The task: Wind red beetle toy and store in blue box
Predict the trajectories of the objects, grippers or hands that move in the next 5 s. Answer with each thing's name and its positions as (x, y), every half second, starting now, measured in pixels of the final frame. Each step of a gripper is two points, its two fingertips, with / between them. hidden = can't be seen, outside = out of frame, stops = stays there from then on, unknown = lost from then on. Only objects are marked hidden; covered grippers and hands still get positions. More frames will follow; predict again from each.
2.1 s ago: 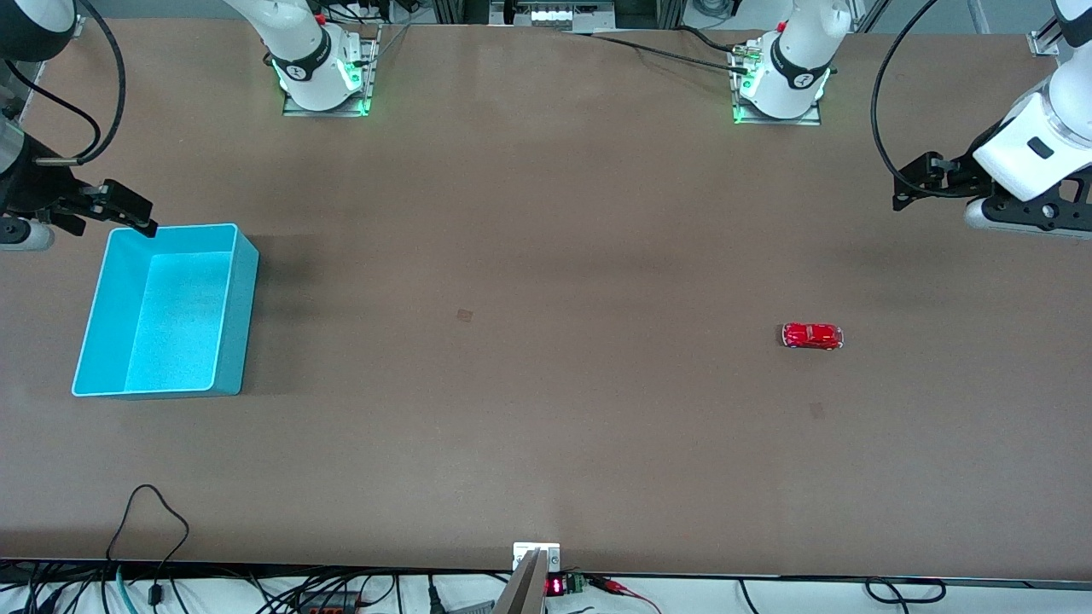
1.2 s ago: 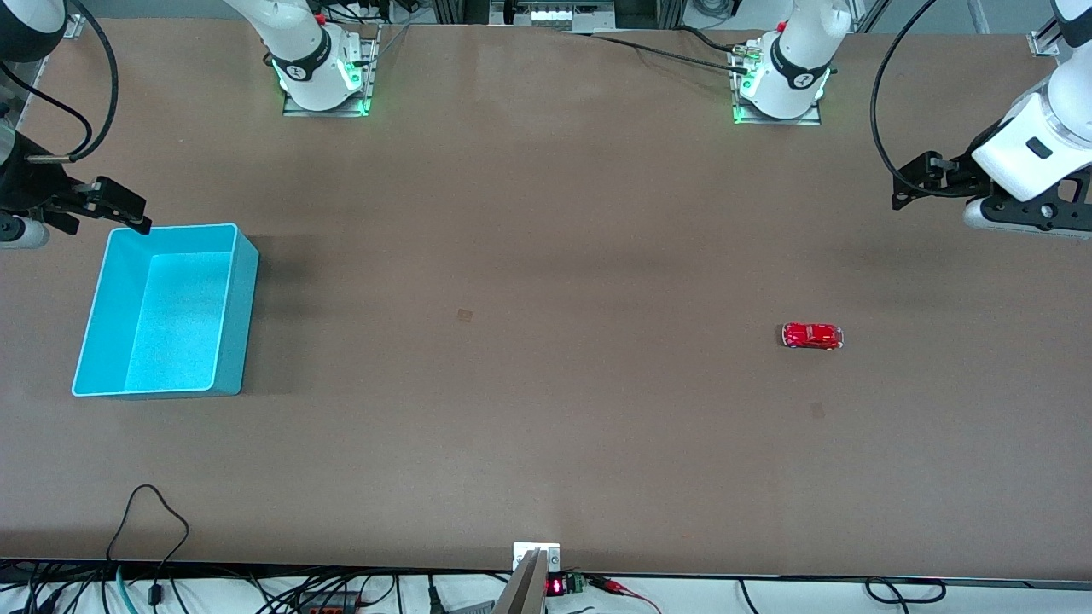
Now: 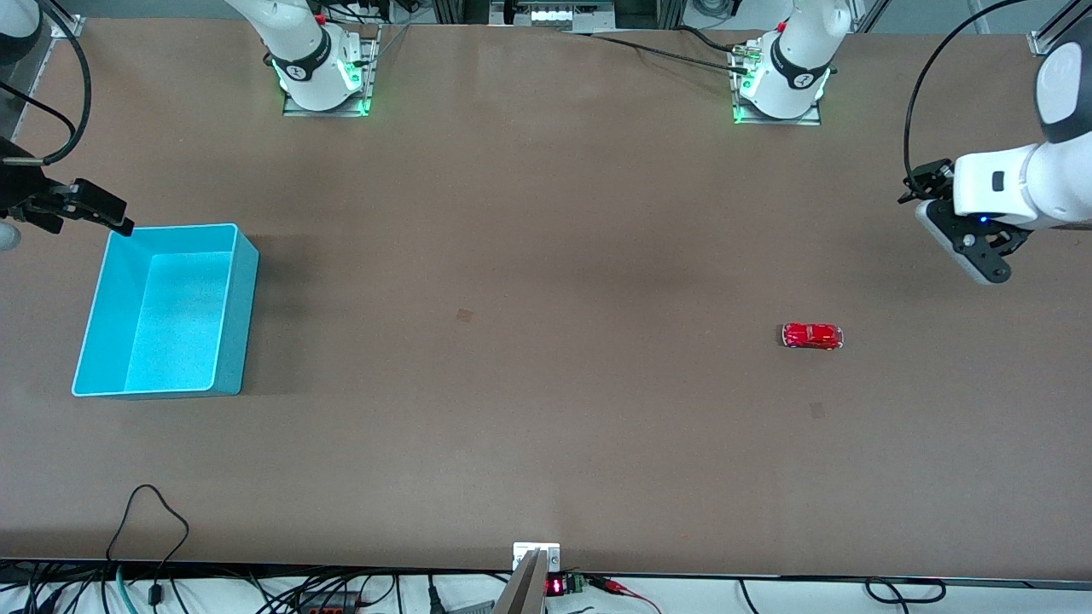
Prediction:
red beetle toy car: (812, 336) (812, 336) (812, 336) (812, 336) (812, 336) (812, 336) (812, 336) (812, 336) (831, 335) (852, 335) (872, 334)
robot's left gripper: (904, 201)/(945, 245) (873, 261)/(890, 311) (843, 301)/(852, 348) (828, 309)/(836, 353) (821, 318)/(827, 353) (815, 319)/(819, 347) (815, 324)/(818, 343) (815, 324)/(818, 343) (833, 324)/(836, 343) (857, 323)/(860, 342) (877, 322)/(881, 341)

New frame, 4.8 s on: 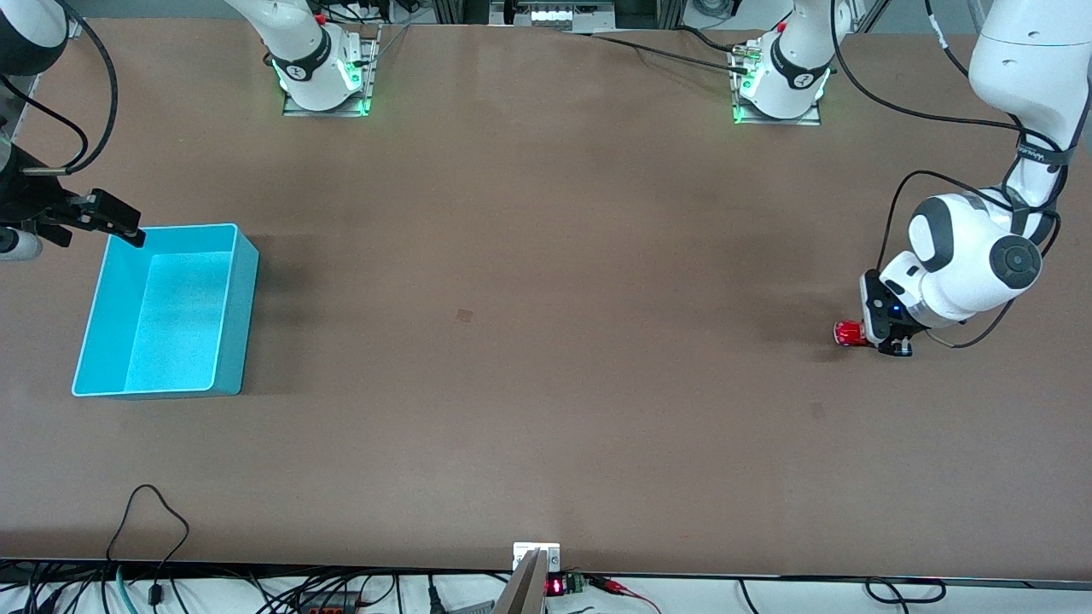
red beetle toy car: (863, 334) (884, 333) (889, 333) (762, 321) (631, 309) (468, 294) (330, 280) (293, 276) stops
robot's left gripper: (867, 323)/(870, 342) (887, 322)/(890, 341) (893, 322)/(896, 341) (894, 313)/(900, 349) (898, 311)/(905, 354) (898, 309)/(904, 352) (902, 296)/(910, 341) (941, 254)/(954, 304) (933, 200)/(964, 247) (895, 178)/(954, 207) (881, 206)/(949, 221)
robot's right gripper: (72, 241)/(139, 241) (72, 241)/(139, 241) (72, 241)/(139, 241) (72, 241)/(139, 241) (72, 241)/(139, 241) (72, 241)/(139, 241) (72, 241)/(139, 241) (72, 241)/(139, 241) (82, 251)/(148, 251) (140, 261)/(202, 257) (188, 289)/(245, 276)

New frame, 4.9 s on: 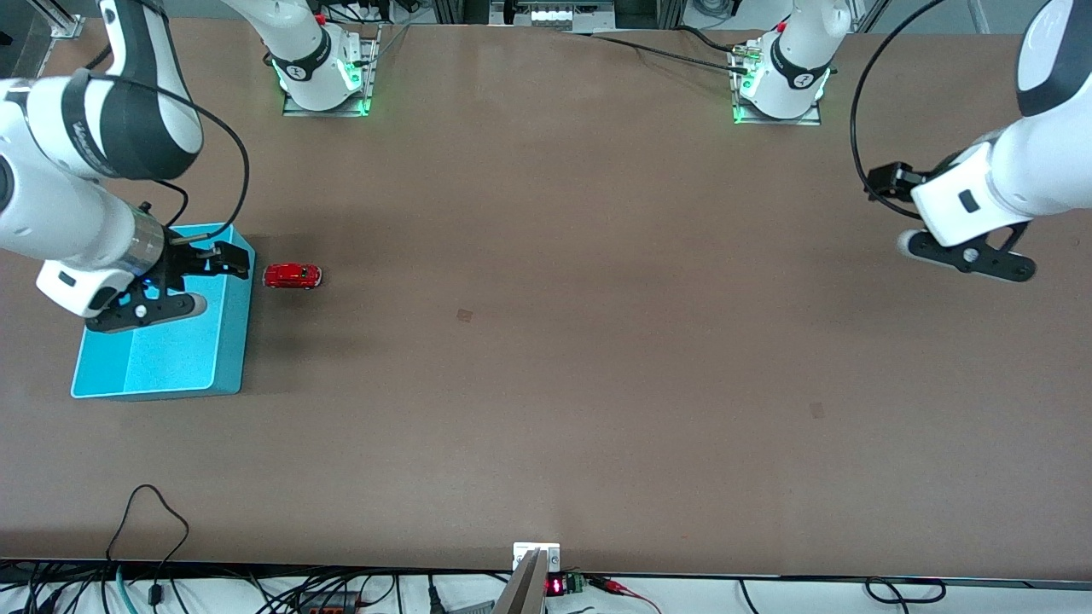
red beetle toy car: (292, 276) (292, 276) (292, 276) (292, 276) (292, 276) (292, 276) (292, 276) (296, 271) (284, 286) (245, 295) (199, 300)
robot's left gripper: (876, 193)/(943, 210) (909, 237)/(978, 247) (907, 218)/(974, 223) (903, 218)/(971, 223) (903, 218)/(970, 223) (903, 218)/(970, 222) (903, 218)/(970, 222) (897, 216)/(964, 221) stops
robot's right gripper: (184, 284)/(241, 273) (215, 310)/(263, 285) (242, 295)/(269, 255) (265, 292)/(279, 249) (281, 298)/(290, 255) (286, 299)/(291, 257) (292, 290)/(297, 249) (298, 282)/(300, 259) (287, 299)/(291, 278) (234, 326)/(255, 307) (149, 313)/(175, 306)

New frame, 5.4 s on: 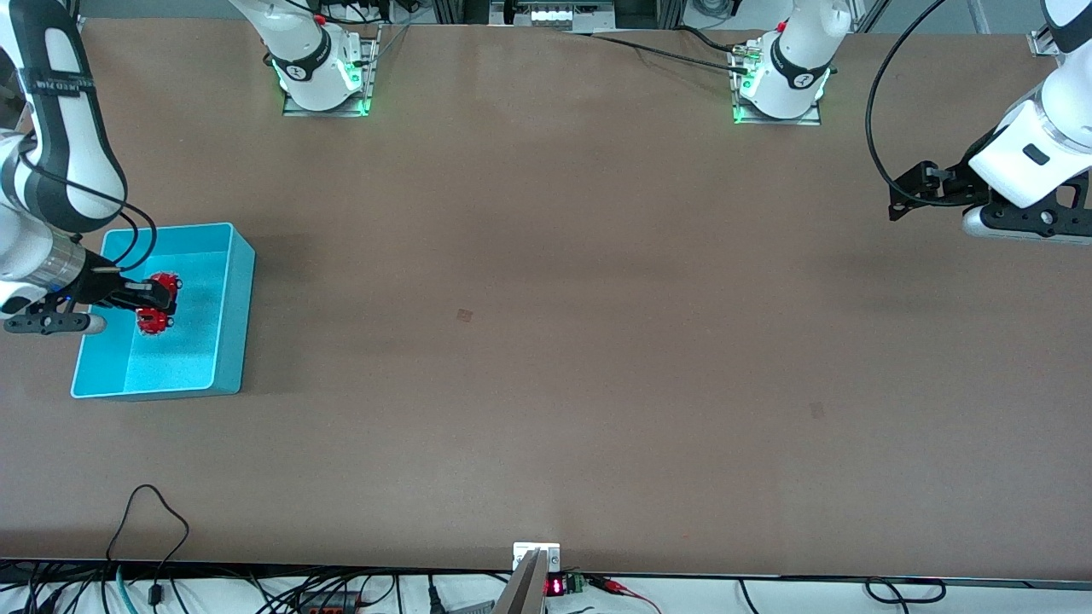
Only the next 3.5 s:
red beetle toy car: (159, 304) (176, 315) (184, 322) stops
robot's right gripper: (149, 310)/(173, 309) (167, 322)/(188, 322) (177, 329)/(198, 328) (163, 334)/(194, 333) (104, 322)/(155, 318) (90, 293)/(147, 293) (41, 253)/(103, 259) (46, 236)/(109, 244)

